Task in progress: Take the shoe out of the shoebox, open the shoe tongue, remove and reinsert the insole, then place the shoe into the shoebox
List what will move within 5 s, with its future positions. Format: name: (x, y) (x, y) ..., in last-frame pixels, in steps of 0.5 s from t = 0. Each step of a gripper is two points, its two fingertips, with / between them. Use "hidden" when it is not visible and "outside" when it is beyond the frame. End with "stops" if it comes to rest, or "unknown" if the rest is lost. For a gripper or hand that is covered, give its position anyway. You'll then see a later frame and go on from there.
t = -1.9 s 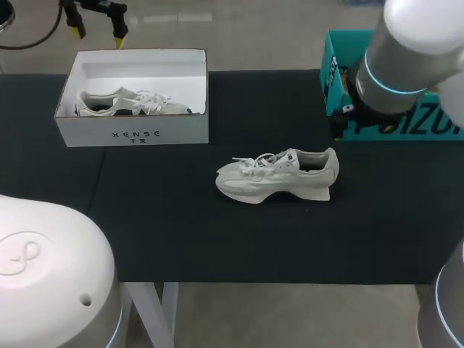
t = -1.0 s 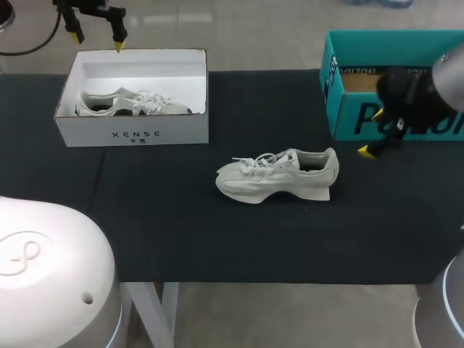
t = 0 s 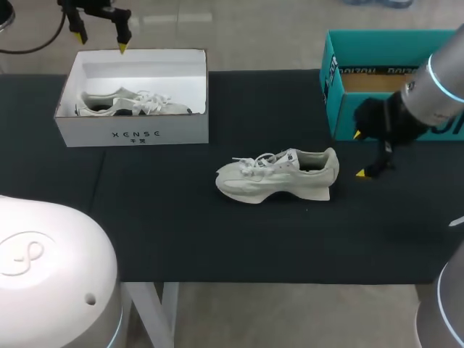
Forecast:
robot's right gripper: (361, 175)/(359, 143) (359, 173)/(356, 141) (359, 173)/(357, 141) (359, 173)/(357, 141) (355, 172)/(352, 140) (355, 172)/(351, 140) (353, 174)/(351, 143) (351, 181)/(352, 154) (339, 185)/(340, 160) (331, 189)/(332, 164) (322, 195)/(320, 169)

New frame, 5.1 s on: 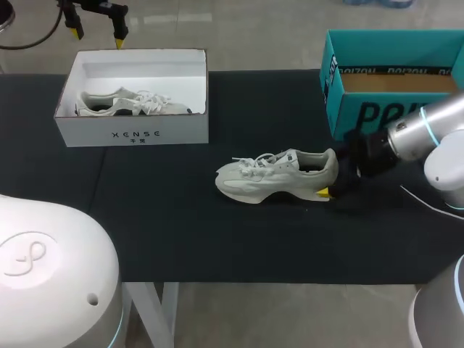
robot's left gripper: (84, 39)/(119, 47) (84, 39)/(119, 47) (84, 39)/(119, 47) (84, 39)/(119, 47) (84, 39)/(119, 47) (83, 47)/(121, 52) (91, 59)/(130, 53) (157, 80)/(195, 71) (197, 106)/(236, 97) (240, 131)/(277, 122) (263, 156)/(301, 155)

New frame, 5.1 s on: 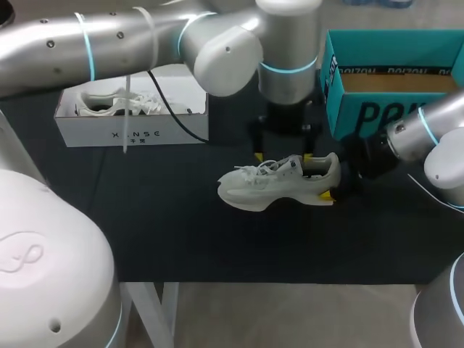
robot's left gripper: (265, 159)/(302, 158) (267, 164)/(302, 166) (266, 162)/(278, 163) (267, 155)/(268, 155) (237, 154)/(238, 154) (224, 180)/(231, 180) (223, 152)/(257, 154) (216, 120)/(248, 133) (242, 113)/(256, 127) (260, 120)/(260, 120) (267, 131)/(267, 131)

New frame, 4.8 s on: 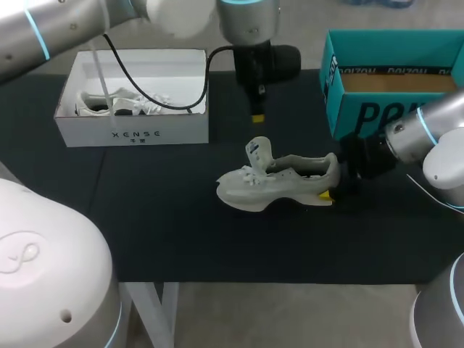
robot's left gripper: (258, 121)/(258, 121) (287, 148)/(287, 148) (304, 164)/(304, 164) (303, 175)/(303, 175) (298, 180)/(298, 180) (296, 176)/(296, 176) (298, 185)/(298, 185) (287, 195)/(287, 195) (291, 188)/(291, 195) (288, 186)/(287, 195) (283, 191)/(283, 191)

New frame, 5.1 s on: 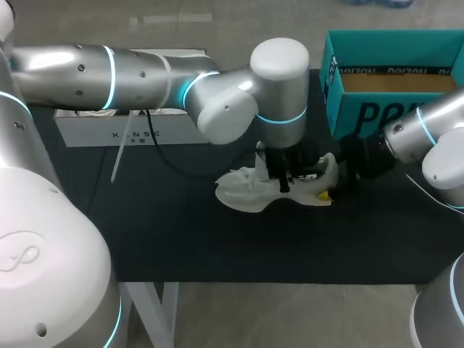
blue insole: (278, 186) (278, 181) (282, 169) (292, 156) (301, 140) (308, 122) (313, 105) (308, 92) (310, 97) (317, 104) (322, 118)
robot's left gripper: (281, 191)/(281, 191) (274, 179)/(274, 180) (286, 164)/(286, 164) (293, 144)/(293, 144) (313, 130)/(313, 130) (316, 124)/(316, 124) (307, 92)/(307, 92) (297, 81)/(297, 81) (299, 91)/(298, 92) (305, 99)/(305, 99) (310, 113)/(310, 113)
robot's right gripper: (320, 198)/(317, 176) (319, 198)/(317, 175) (320, 198)/(318, 175) (321, 197)/(318, 175) (321, 198)/(318, 175) (321, 198)/(318, 175) (321, 198)/(318, 175) (321, 198)/(318, 175) (322, 188)/(318, 160) (327, 178)/(325, 150) (335, 176)/(333, 145)

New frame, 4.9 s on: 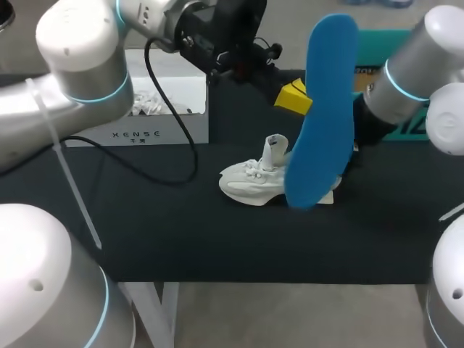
blue insole: (322, 115) (322, 129) (318, 134) (314, 139) (311, 144) stops
robot's left gripper: (309, 107)/(308, 108) (307, 127)/(306, 127) (295, 134)/(295, 134) (293, 140)/(293, 140) (292, 143)/(292, 143) stops
robot's right gripper: (333, 176)/(333, 145) (336, 182)/(338, 151) (342, 182)/(339, 153) (338, 179)/(333, 149) (336, 175)/(331, 146) (337, 176)/(332, 147) (337, 176)/(332, 146) (314, 164)/(310, 135) (299, 170)/(296, 155) (298, 164)/(297, 163) (293, 163)/(294, 161)

